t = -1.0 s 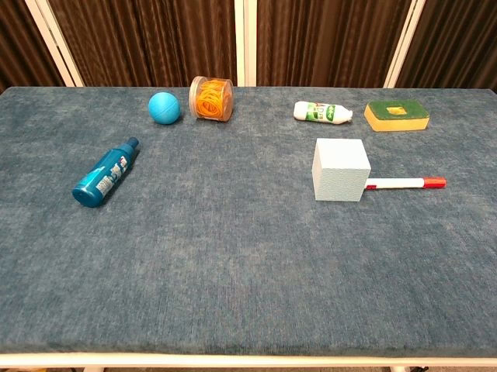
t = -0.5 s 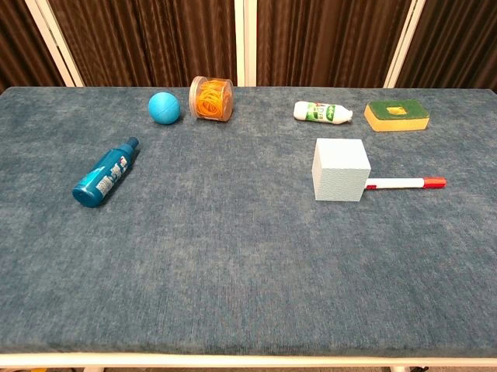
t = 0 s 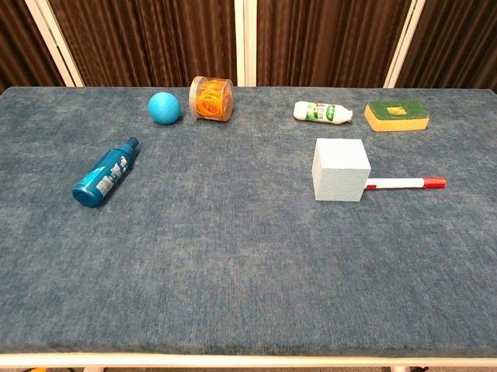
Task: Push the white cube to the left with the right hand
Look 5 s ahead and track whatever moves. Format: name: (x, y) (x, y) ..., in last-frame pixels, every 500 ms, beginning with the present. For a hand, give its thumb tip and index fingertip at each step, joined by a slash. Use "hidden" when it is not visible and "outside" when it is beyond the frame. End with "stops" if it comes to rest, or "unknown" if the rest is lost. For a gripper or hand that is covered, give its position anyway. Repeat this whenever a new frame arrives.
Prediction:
white cube: (340, 169) (340, 169) (340, 169) (340, 169) (340, 169) (334, 169) (304, 171) (247, 179) (227, 182) (200, 181) (163, 177)
white marker with red cap: (401, 183) (401, 183) (401, 183) (401, 183) (406, 179) (416, 164) (366, 166) (307, 170) (301, 176) (268, 180) (232, 177)
right robot hand: outside (440, 179)/(417, 149) (419, 192)/(403, 168) (410, 190)/(399, 174) (413, 186)/(406, 174) (426, 171)/(419, 159) (378, 173)/(371, 161) (322, 175)/(313, 164) (314, 182)/(305, 170) (282, 186)/(272, 174) (244, 183)/(235, 171)

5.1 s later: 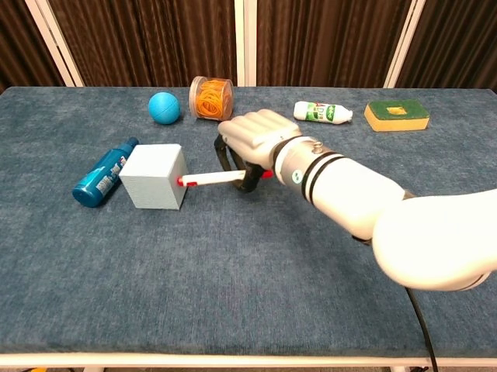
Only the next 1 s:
white marker with red cap: (224, 177) (281, 181) (282, 171)
right robot hand: (236, 183)/(228, 170) (289, 188)/(271, 168) (372, 150)/(343, 95)

